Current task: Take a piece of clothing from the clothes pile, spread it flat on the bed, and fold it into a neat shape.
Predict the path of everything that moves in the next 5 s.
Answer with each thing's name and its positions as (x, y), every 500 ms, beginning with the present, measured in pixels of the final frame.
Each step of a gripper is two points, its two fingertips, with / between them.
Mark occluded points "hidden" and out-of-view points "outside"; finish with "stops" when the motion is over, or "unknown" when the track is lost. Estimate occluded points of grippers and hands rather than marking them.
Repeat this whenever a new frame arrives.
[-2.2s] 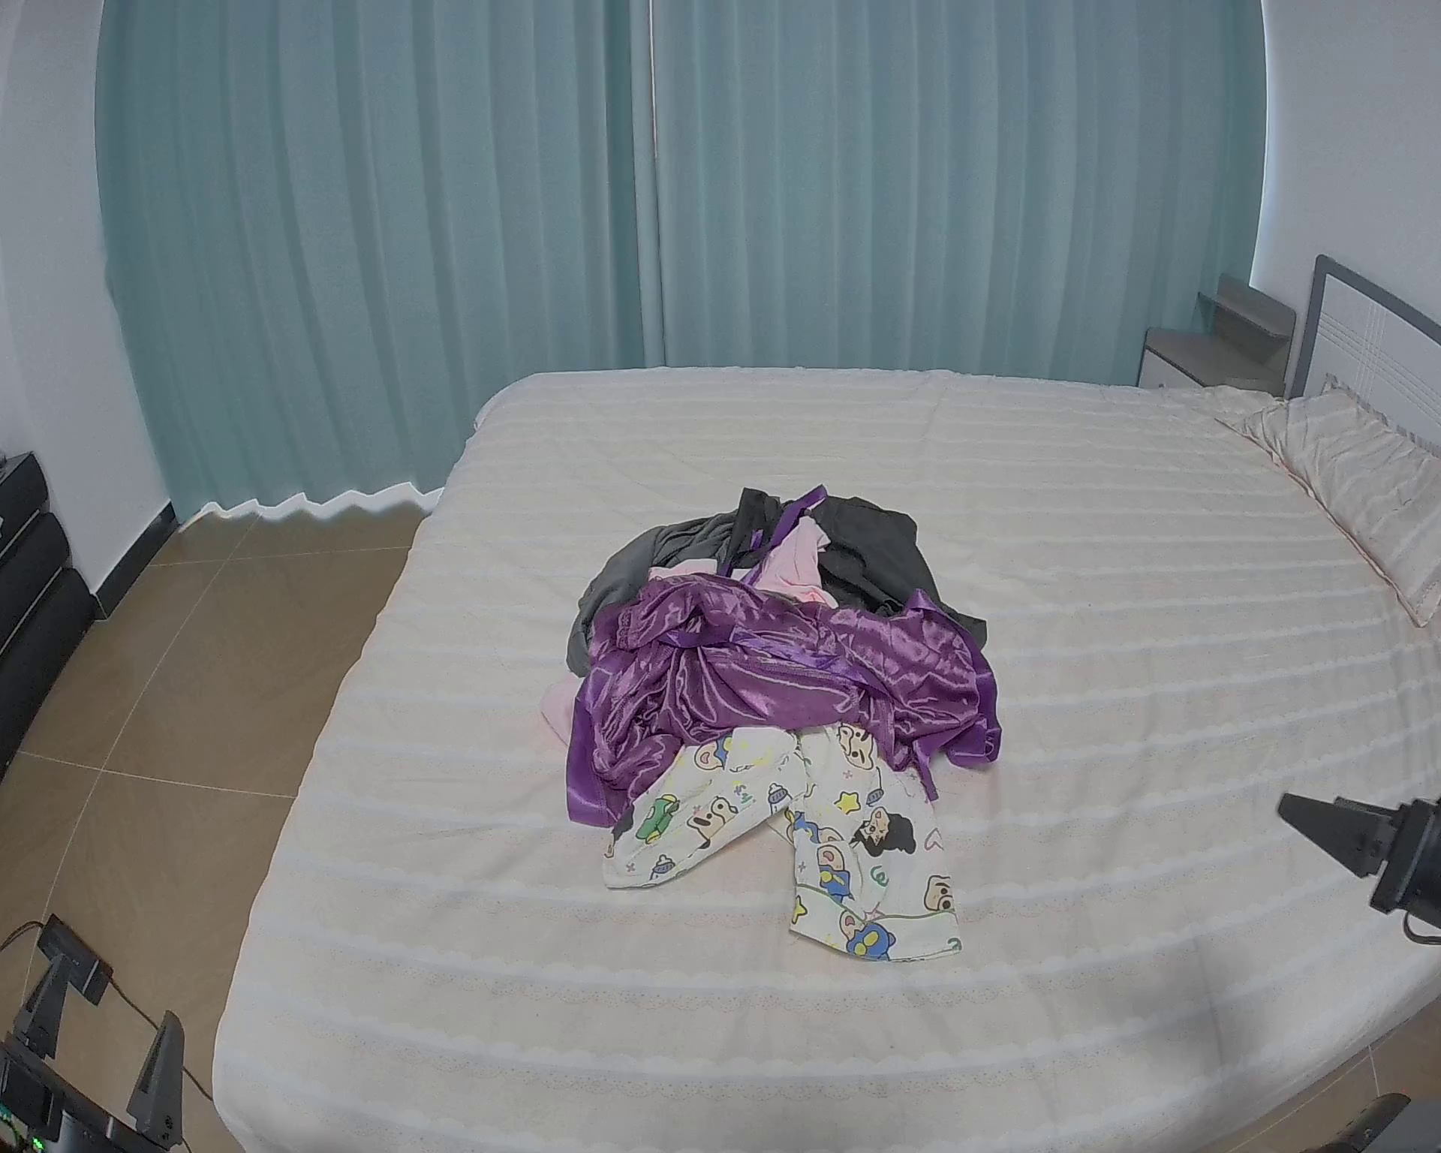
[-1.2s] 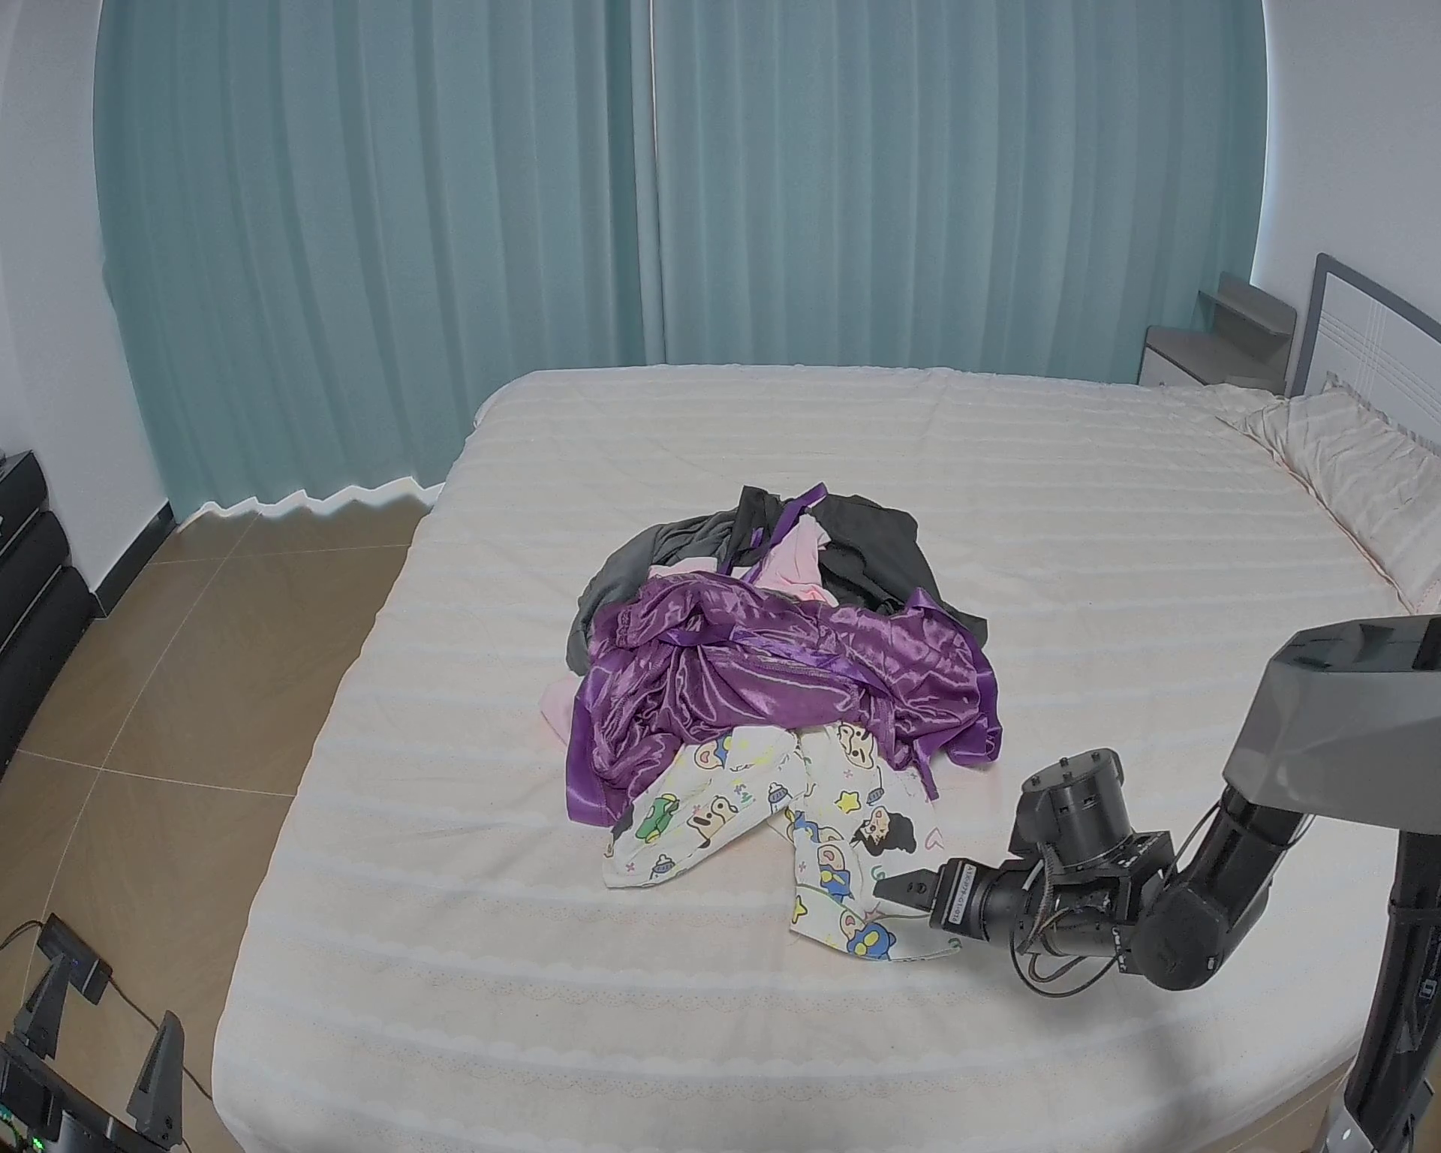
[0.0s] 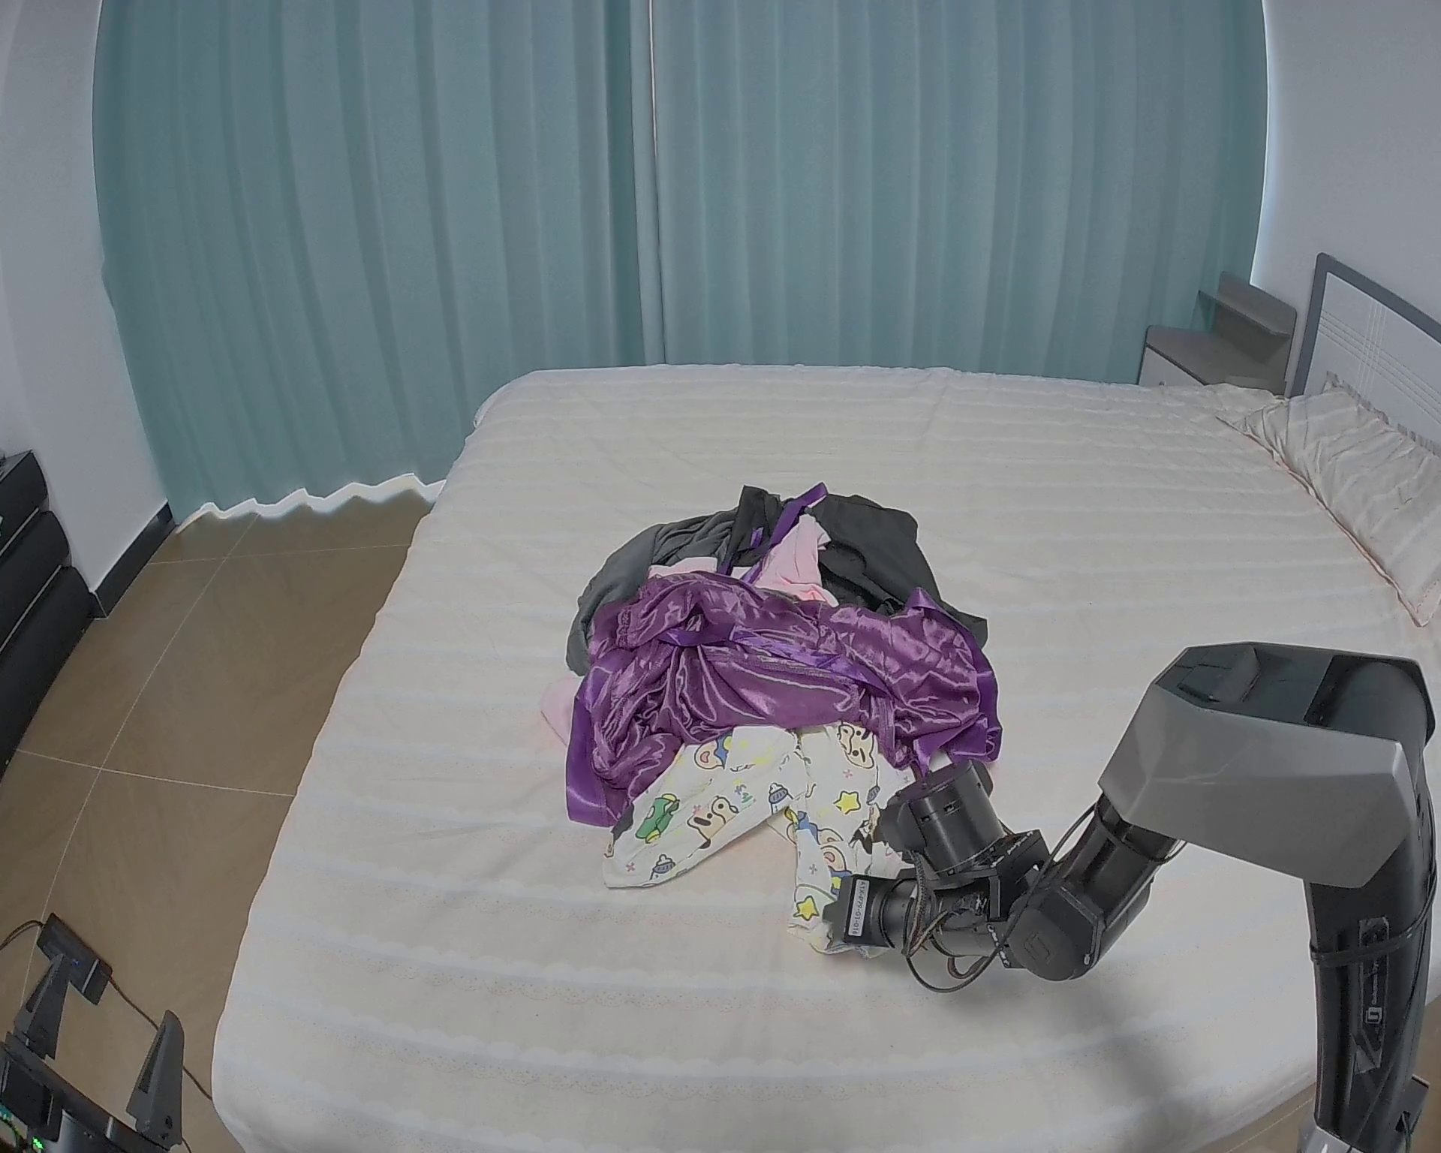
white cartoon-print pajama shirt: (790, 811) (793, 815) (832, 813) (871, 811) (916, 799) (951, 782) (961, 769) (969, 761) (968, 754) (911, 710) (859, 774)
purple satin garment: (770, 685) (770, 685) (758, 690) (746, 696) (730, 701) (718, 705) (718, 705) (718, 705) (718, 705) (728, 708) (750, 714)
robot's left gripper: (68, 960)/(170, 1014) (68, 959)/(170, 1014) (61, 950)/(163, 1009) (100, 842)/(199, 963) (367, 822)/(466, 936) (612, 831)/(727, 906) (675, 880)/(786, 932) (693, 872)/(735, 883) (667, 835)/(672, 836) (547, 598)/(554, 597) (460, 631)/(465, 629)
robot's right gripper: (833, 910)/(865, 915) (895, 924)/(902, 925) (984, 907)/(990, 908) (1082, 805)/(1085, 805) (1160, 660)/(1160, 662) (1184, 583)/(1183, 587) (1181, 546)/(1181, 550) (1187, 543)/(1188, 547) (1202, 546)/(1203, 551) (1240, 444)/(1242, 451) (1207, 636)/(1208, 642)

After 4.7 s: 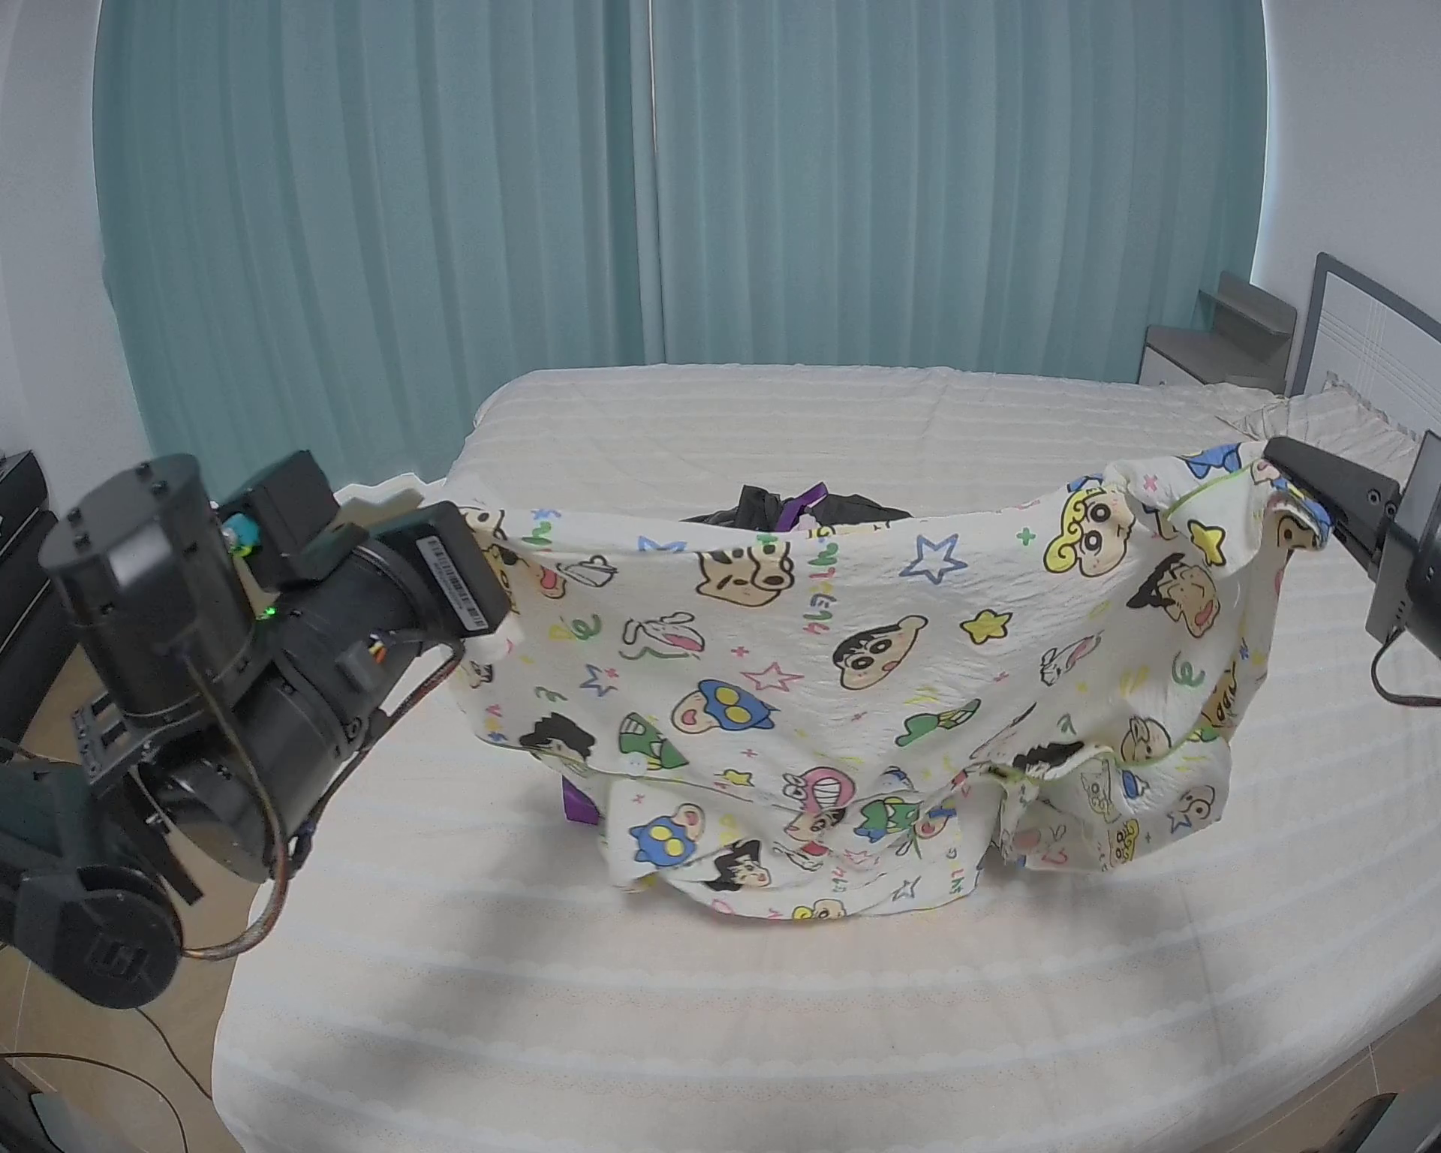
white cartoon-print pajama shirt: (878, 682) (846, 835) (833, 910) (824, 885) (824, 874) (811, 878) (811, 883) (804, 887) (795, 898) (787, 911) (780, 925)
purple satin garment: (734, 709) (761, 717) (775, 723) (775, 689) (768, 673) (696, 676) (603, 678) (509, 680) (425, 685) (354, 687) (293, 686)
robot's left gripper: (464, 490)/(470, 488) (508, 719)/(514, 717) (576, 801)/(582, 800) (595, 801)/(601, 800) (603, 806)/(609, 805) (607, 784)/(613, 782) stops
robot's right gripper: (1272, 451)/(1273, 458) (1149, 707)/(1150, 714) (1099, 779)/(1100, 785) (1124, 804)/(1125, 809) (1131, 805)/(1132, 810) (1136, 798)/(1137, 804) (1147, 785)/(1147, 790) stops

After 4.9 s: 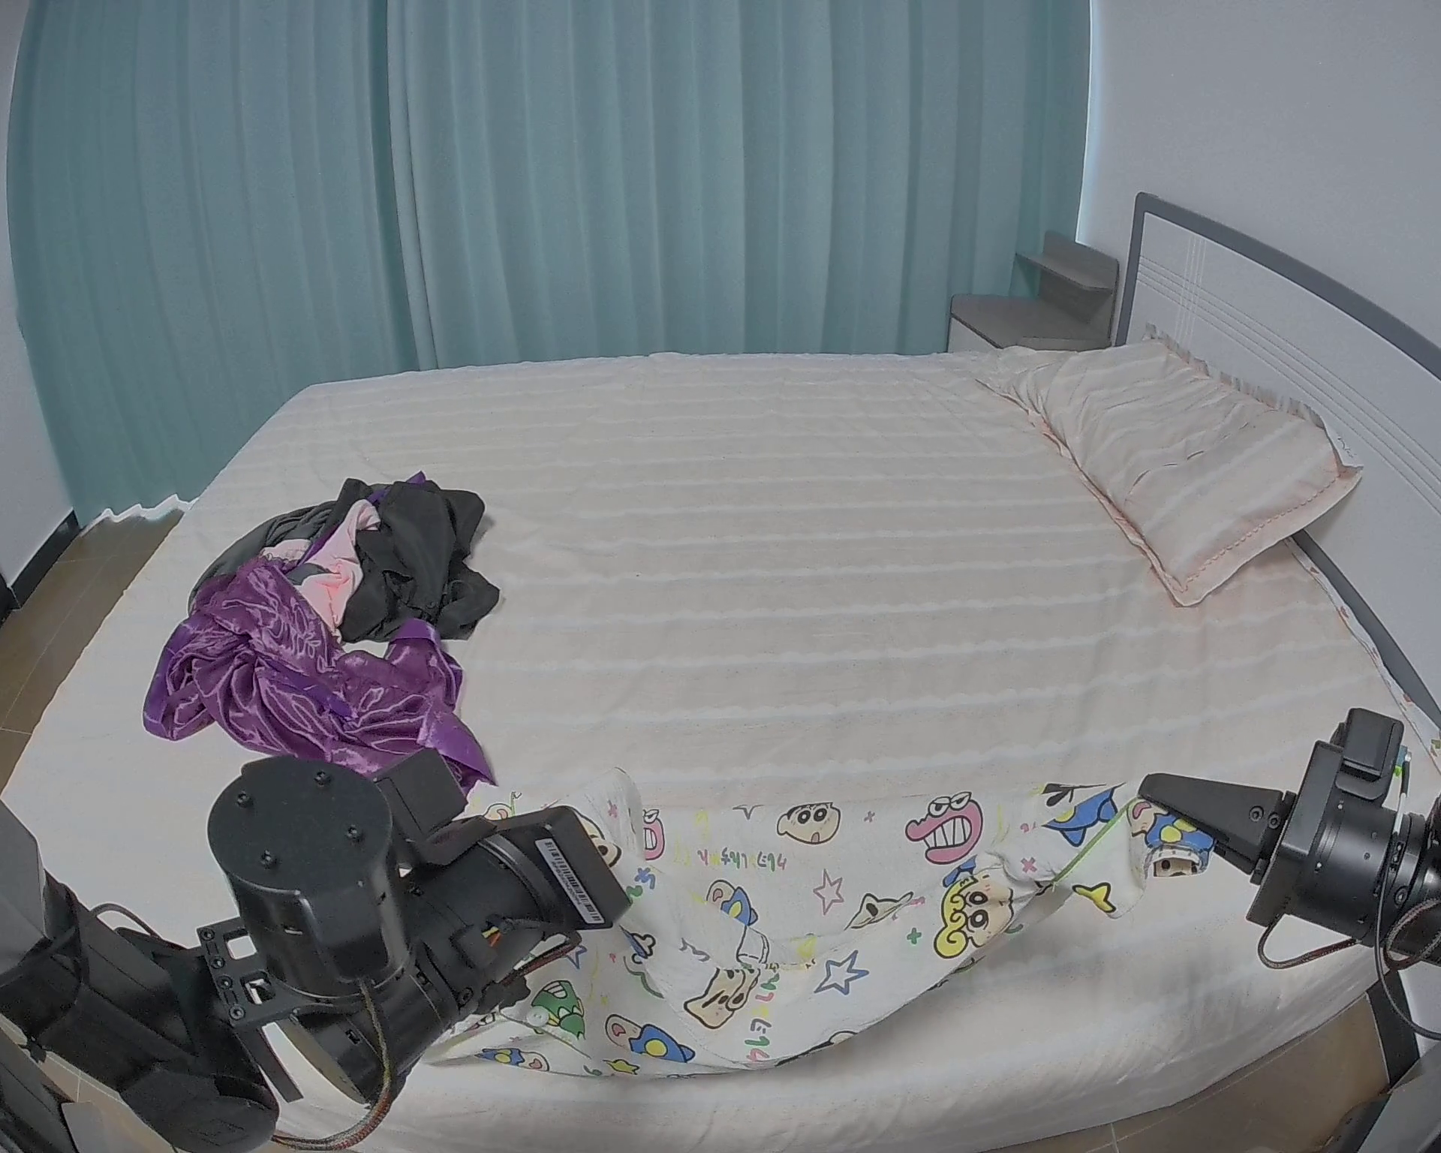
white cartoon-print pajama shirt: (781, 923) (774, 932) (766, 940) (790, 932) (835, 914) (849, 928) (860, 899) (851, 784) (840, 819) (826, 854) (807, 887)
purple satin garment: (304, 687) (250, 685) (197, 683) (189, 662) (212, 628) (224, 608) (227, 601) (227, 603) (206, 641) (186, 673) (172, 687)
robot's left gripper: (609, 785)/(615, 783) (610, 783)/(615, 782) (597, 779)/(602, 778) (562, 754)/(568, 752) (458, 739)/(464, 738) (324, 700)/(329, 699) (305, 675)/(309, 673) (376, 632)/(381, 630) (448, 560)/(454, 558) (520, 634)/(524, 632) (529, 681)/(533, 679)
robot's right gripper: (1148, 786)/(1148, 791) (1147, 787)/(1148, 793) (1147, 781)/(1148, 787) (1188, 756)/(1187, 761) (1316, 764)/(1313, 767) outside (1428, 595)/(1422, 598) (1253, 445)/(1252, 451) (1179, 439)/(1181, 445) (1113, 490)/(1116, 495) (1080, 567)/(1082, 571)

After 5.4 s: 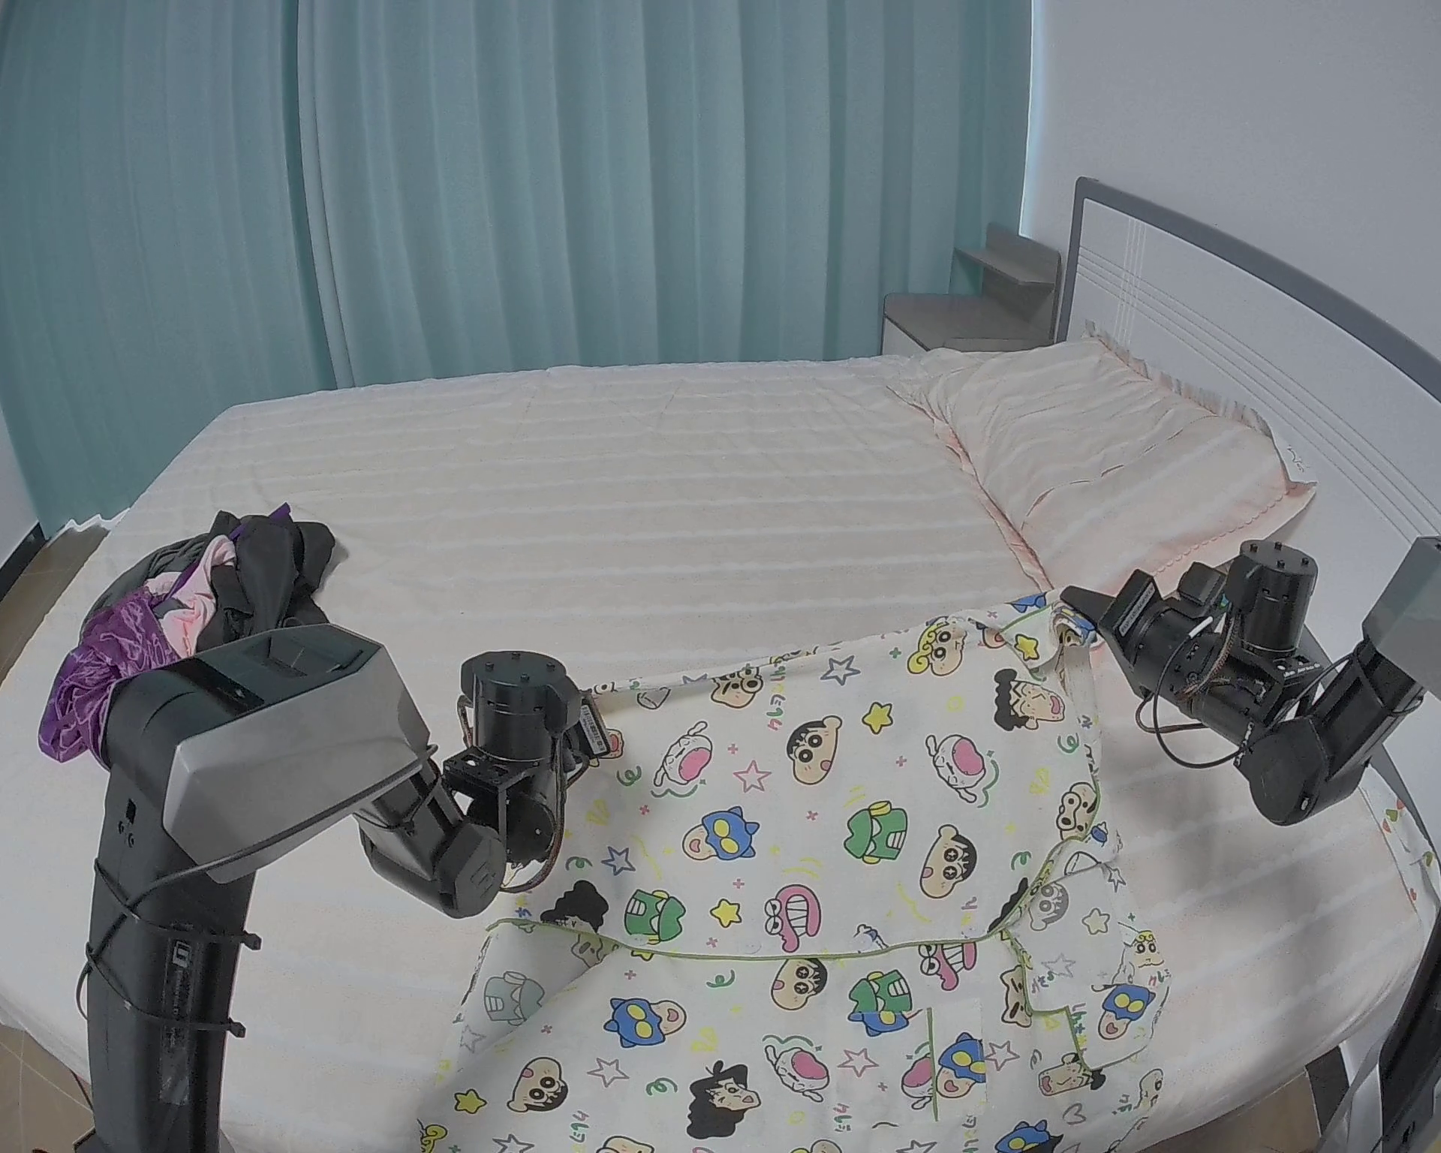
white cartoon-print pajama shirt: (808, 905) (804, 928) (800, 939) (799, 939) (799, 939) (799, 939) (799, 939) (803, 939) (811, 939) (822, 939) (833, 939)
robot's left gripper: (542, 700)/(546, 699) (520, 724)/(574, 706) (457, 719)/(542, 684) (414, 677)/(497, 634) (398, 725)/(476, 662) (433, 838)/(505, 754) (444, 843)/(516, 762) (445, 851)/(517, 771) (443, 852)/(516, 773) (441, 857)/(515, 779) (446, 877)/(522, 804)
robot's right gripper: (1072, 595)/(1075, 599) (1032, 616)/(1056, 655) (1048, 587)/(1088, 654) (1071, 622)/(1111, 691) (1117, 766)/(1161, 818) (1115, 874)/(1164, 895) (1084, 904)/(1135, 921) (1130, 886)/(1131, 887) (1178, 861)/(1180, 862) (1201, 841)/(1203, 842) (1197, 821)/(1228, 839)

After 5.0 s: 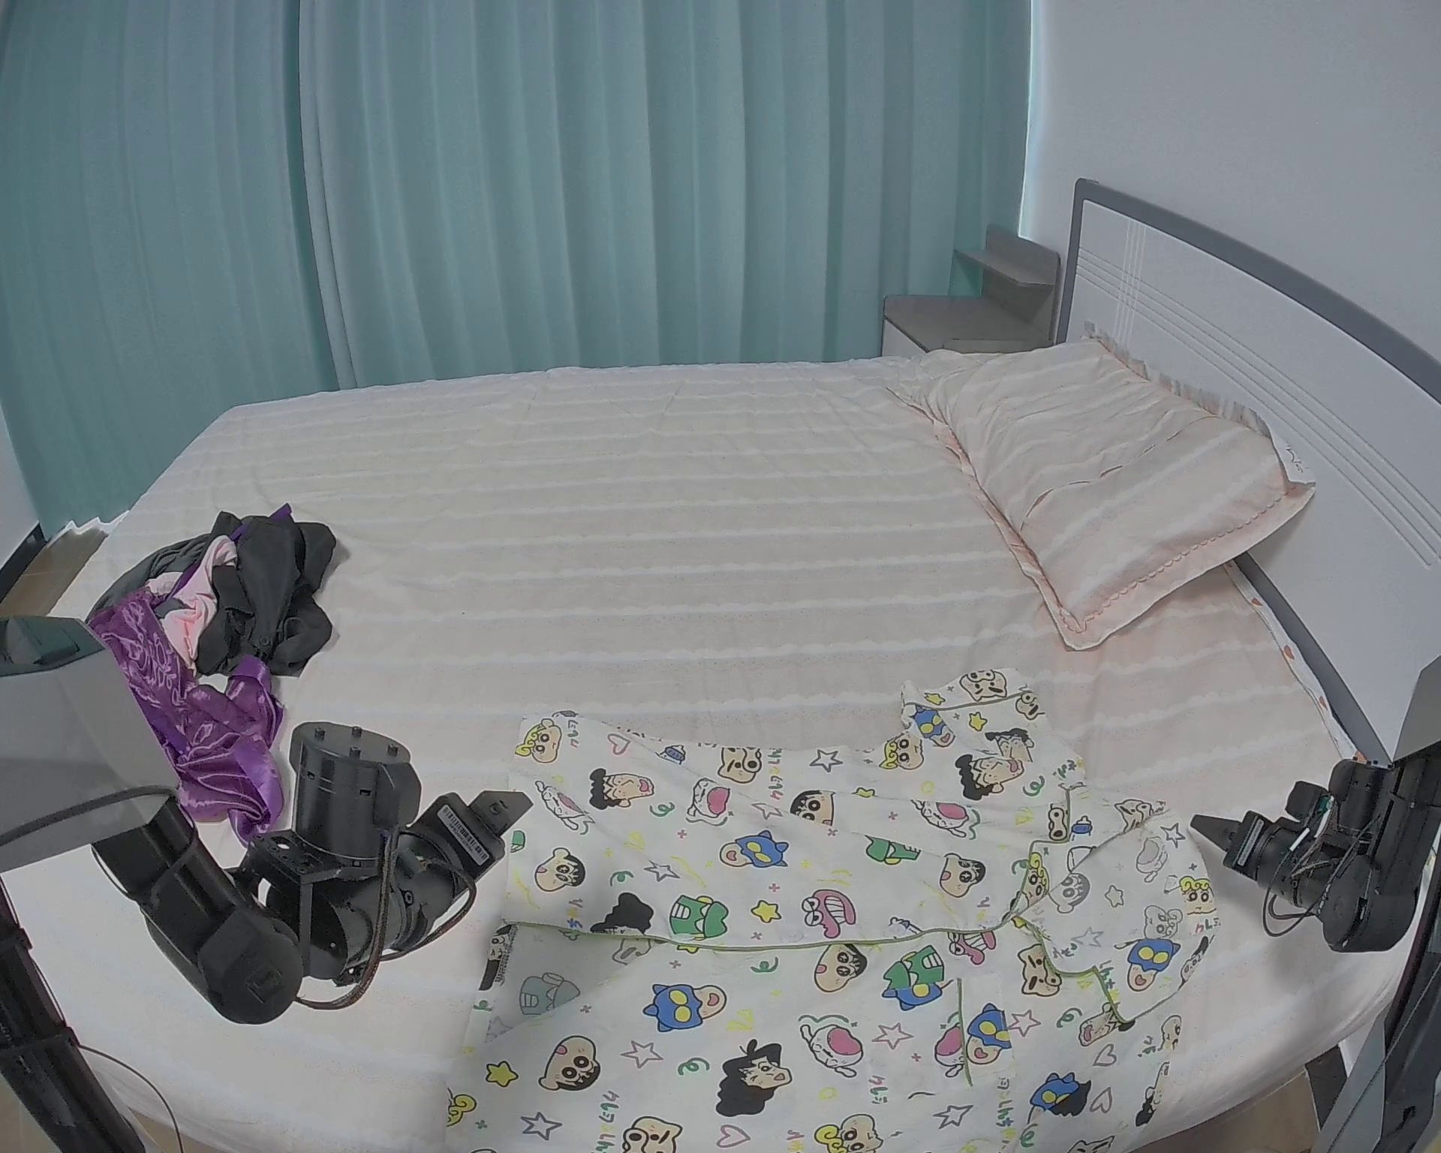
white cartoon-print pajama shirt: (833, 939) (833, 937) (832, 914) (831, 897) stops
robot's left gripper: (446, 877)/(522, 804) (474, 914)/(557, 847) (499, 957)/(587, 897) (470, 970)/(565, 954) (472, 993)/(564, 998) (495, 1015)/(530, 1018) (525, 1021)/(530, 1022) (579, 1061)/(602, 1071) (577, 1064)/(689, 1118) (618, 1100)/outside (624, 1130)/outside
robot's right gripper: (1197, 821)/(1228, 839) (1212, 798)/(1256, 834) (1184, 822)/(1219, 874) stops

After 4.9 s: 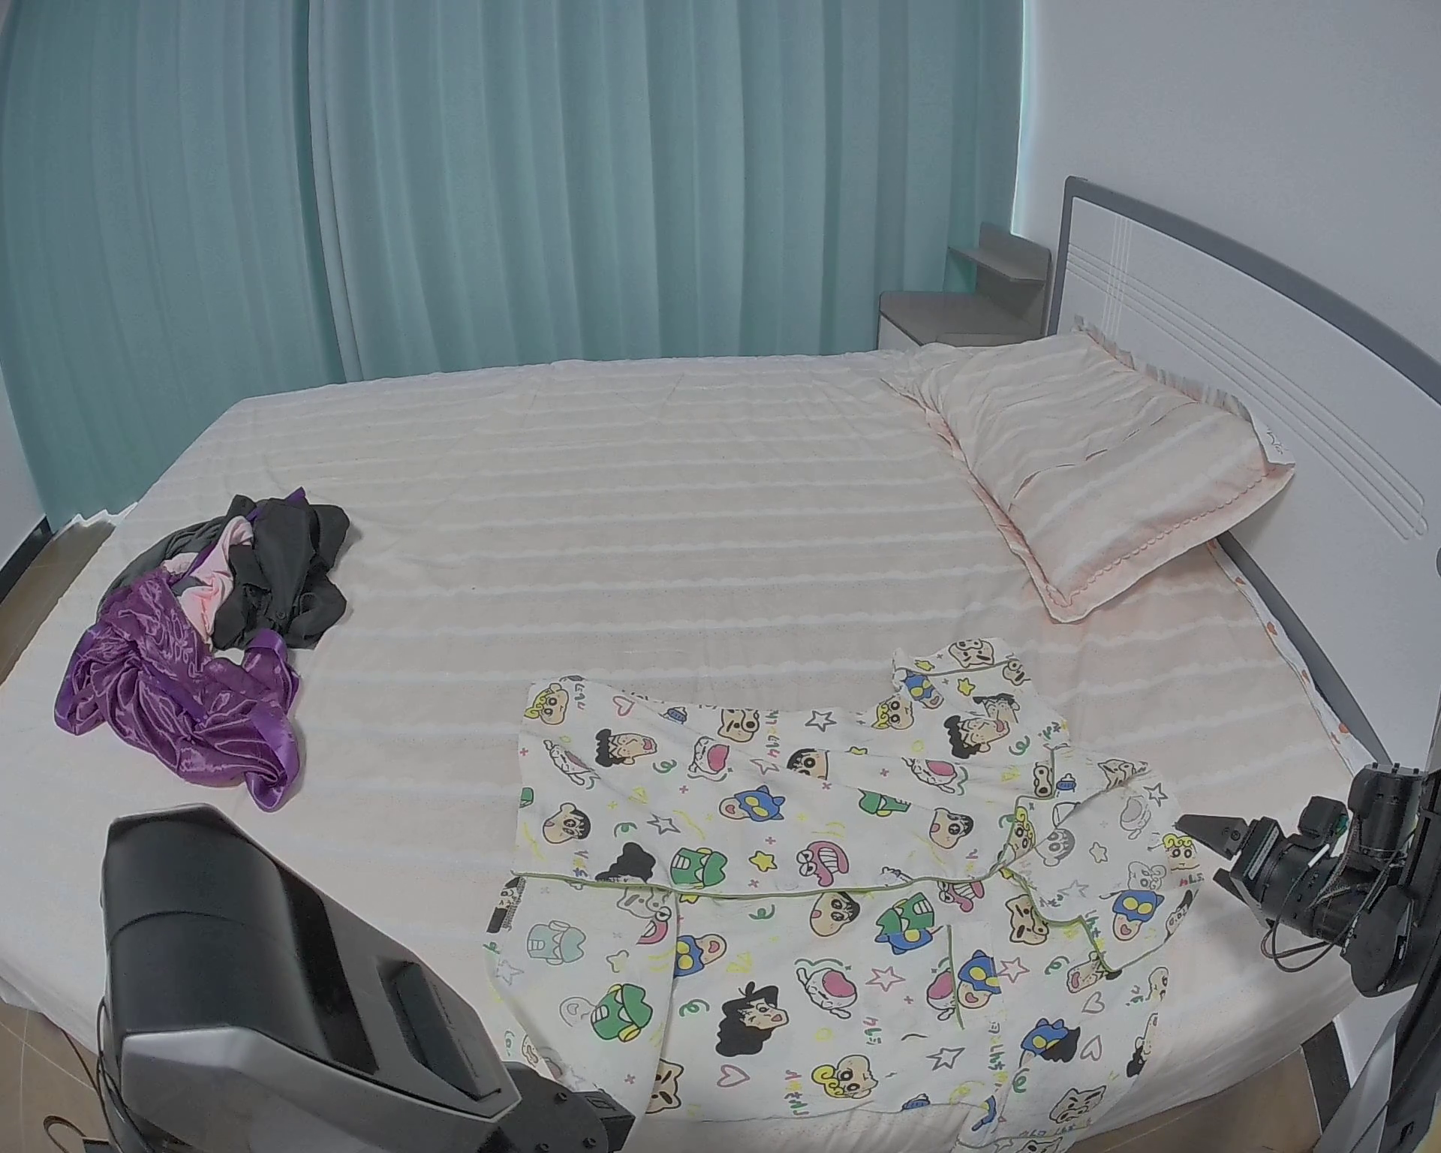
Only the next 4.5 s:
robot's left gripper: (631, 1125)/outside (590, 1114)/outside (573, 1133)/outside (558, 1056)/(679, 1062) (535, 1020)/(641, 997) (544, 1025)/(629, 1006) (564, 992)/(569, 991) (504, 915)/(509, 914) (480, 890)/(486, 889) (418, 901)/(511, 881)

